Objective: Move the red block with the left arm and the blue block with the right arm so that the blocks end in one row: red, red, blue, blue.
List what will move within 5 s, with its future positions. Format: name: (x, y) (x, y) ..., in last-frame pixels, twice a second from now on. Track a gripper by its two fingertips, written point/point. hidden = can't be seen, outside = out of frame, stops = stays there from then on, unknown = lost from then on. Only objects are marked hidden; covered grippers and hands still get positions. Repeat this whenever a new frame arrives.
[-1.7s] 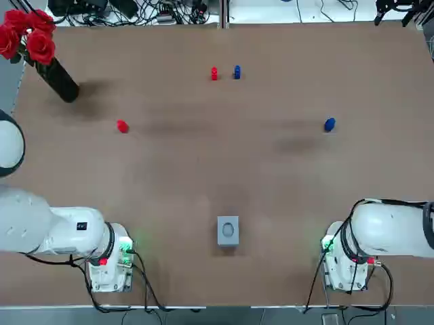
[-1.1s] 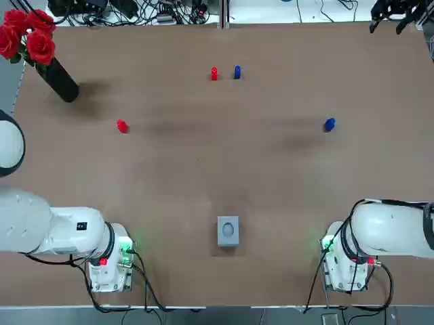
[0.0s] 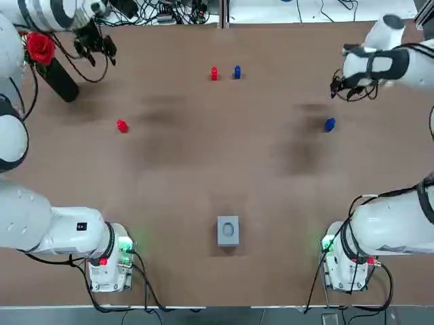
red block: (122, 126) (122, 126) (122, 126) (122, 126) (122, 126) (122, 125) (124, 124) (132, 118) (143, 107) (157, 97) (168, 88)
blue block: (330, 125) (330, 125) (330, 125) (329, 125) (328, 125) (328, 122) (327, 119) (320, 110) (311, 102) (301, 96) (292, 91)
left gripper: (94, 66)/(114, 64) (103, 89)/(121, 88) (113, 112)/(129, 112) (115, 120)/(128, 119) (116, 123)/(126, 122) (118, 124)/(126, 122) (120, 124)/(126, 121) (128, 118)/(135, 115) (140, 107)/(146, 104) (153, 96)/(159, 93) (165, 87)/(171, 85)
right gripper: (332, 97)/(348, 100) (330, 107)/(343, 109) (327, 117)/(338, 119) (326, 119)/(335, 122) (325, 121)/(333, 123) (325, 119)/(333, 121) (325, 116)/(331, 118) (318, 106)/(324, 108) (309, 97)/(316, 100) (299, 91)/(306, 94) (290, 86)/(296, 89)

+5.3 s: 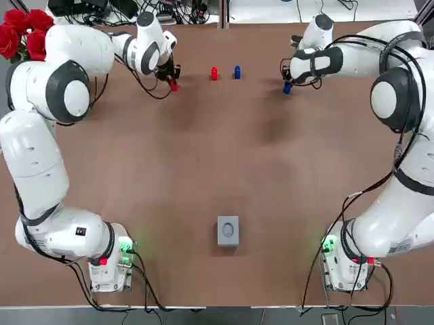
red block: (173, 85) (179, 79) (185, 78) (188, 76) (190, 75) (192, 73) stops
blue block: (288, 87) (281, 83) (275, 79) (271, 76) (268, 75) (264, 73) stops
left gripper: (170, 83)/(176, 81) (175, 77)/(182, 74) (181, 75)/(188, 73) (184, 74)/(191, 72) (186, 72)/(194, 71) (188, 71)/(196, 70) (179, 64)/(190, 64) (166, 54)/(182, 57) (146, 43)/(165, 47) (115, 30)/(138, 29) outside
right gripper: (285, 83)/(292, 85) (278, 78)/(285, 80) (271, 73)/(279, 75) (267, 70)/(275, 73) (264, 69)/(272, 71) (260, 67)/(269, 69) (258, 64)/(270, 67) (257, 61)/(272, 65) (267, 47)/(286, 53) (319, 20)/(342, 28) (373, 14)/(401, 22)

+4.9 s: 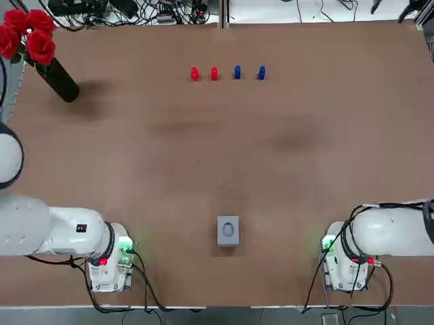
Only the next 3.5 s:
right gripper: (372, 14)/(399, 22) (378, 17)/(406, 23) (385, 21)/(414, 23) (389, 23)/(417, 24) stops

